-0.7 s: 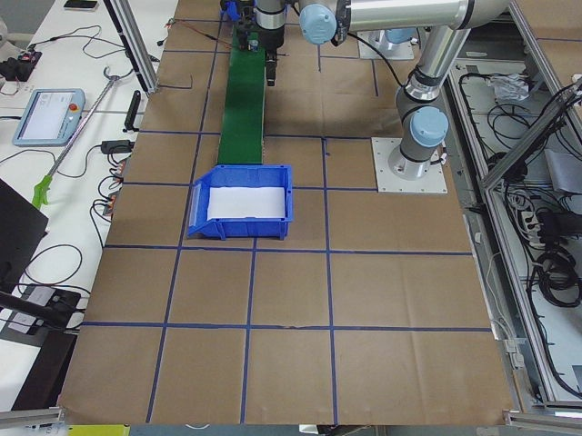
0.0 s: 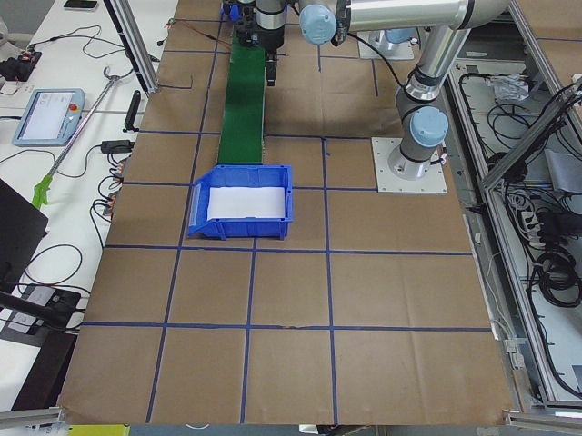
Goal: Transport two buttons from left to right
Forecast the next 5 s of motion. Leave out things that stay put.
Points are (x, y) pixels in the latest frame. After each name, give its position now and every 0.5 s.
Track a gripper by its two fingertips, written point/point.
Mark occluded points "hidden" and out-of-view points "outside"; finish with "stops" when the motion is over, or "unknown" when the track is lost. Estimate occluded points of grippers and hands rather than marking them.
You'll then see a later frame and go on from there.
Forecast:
robot's right gripper: (250, 45)/(252, 40) (249, 15)/(250, 10) outside outside outside (248, 2)/outside (248, 4)/outside (246, 3)/outside outside outside outside

